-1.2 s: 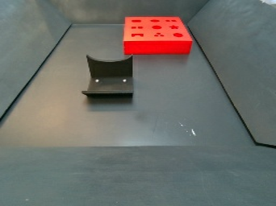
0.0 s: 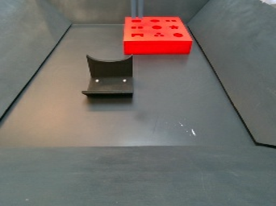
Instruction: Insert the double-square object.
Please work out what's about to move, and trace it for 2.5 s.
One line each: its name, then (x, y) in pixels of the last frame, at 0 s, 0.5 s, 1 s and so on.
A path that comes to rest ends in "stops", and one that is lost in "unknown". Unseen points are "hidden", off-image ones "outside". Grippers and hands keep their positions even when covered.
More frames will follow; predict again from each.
blue-grey double-square peg: (137, 8) (137, 11) (137, 12) (137, 12) (137, 13) (135, 14)

